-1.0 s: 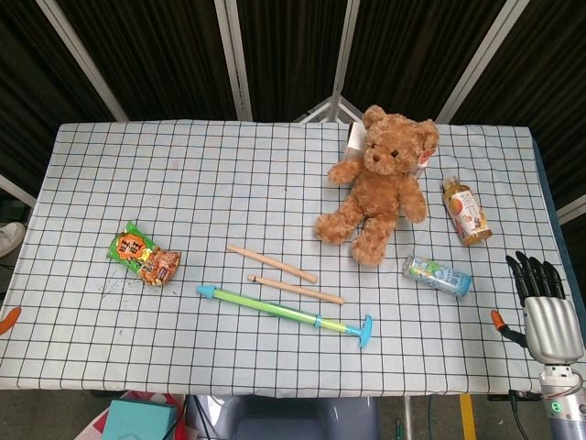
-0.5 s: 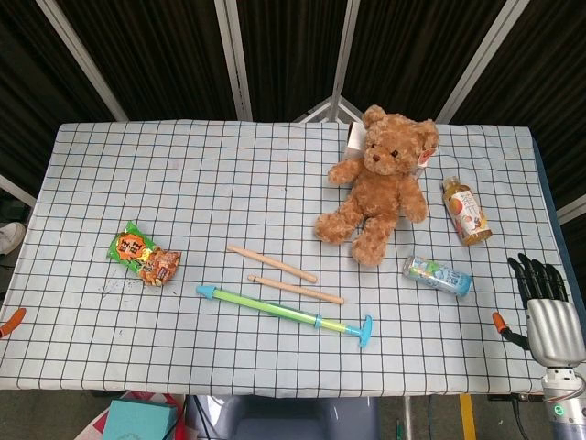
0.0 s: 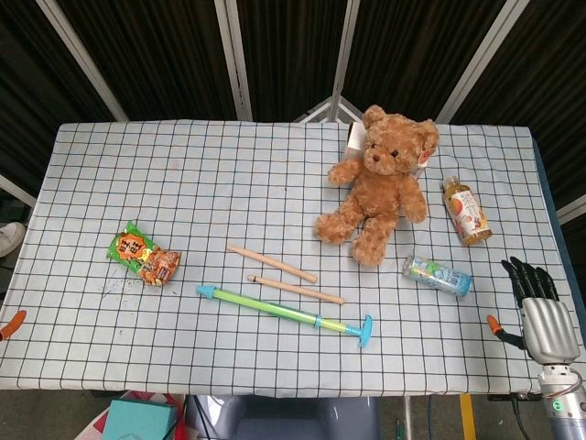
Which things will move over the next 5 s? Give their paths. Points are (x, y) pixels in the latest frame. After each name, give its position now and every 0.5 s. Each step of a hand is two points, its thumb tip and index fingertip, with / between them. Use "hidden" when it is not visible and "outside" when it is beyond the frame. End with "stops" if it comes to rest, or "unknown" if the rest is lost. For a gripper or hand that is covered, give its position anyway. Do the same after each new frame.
left robot hand: (25, 312)/(0, 256) (21, 309)/(0, 253) (13, 307)/(0, 252) stops
right robot hand: (489, 316)/(503, 261) (458, 284)/(474, 242) (429, 252)/(447, 219) (415, 229)/(431, 202) (410, 219)/(425, 199) (403, 214)/(419, 196) (403, 212)/(416, 198) (404, 211)/(415, 199) (404, 208)/(414, 196) stops

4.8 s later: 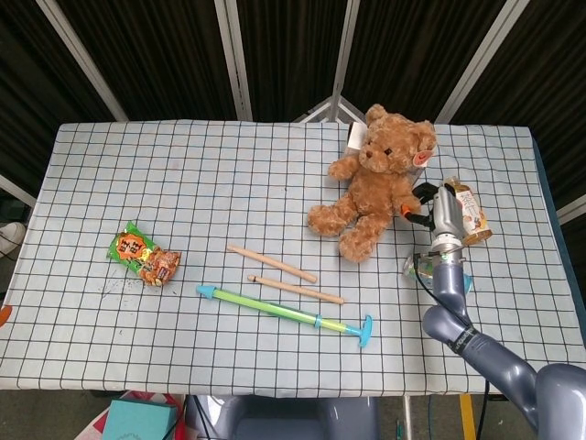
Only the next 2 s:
right robot hand: (404, 207)/(413, 193) (403, 208)/(413, 194) (407, 212)/(417, 198) (402, 220)/(420, 184) (428, 233)/(450, 195)

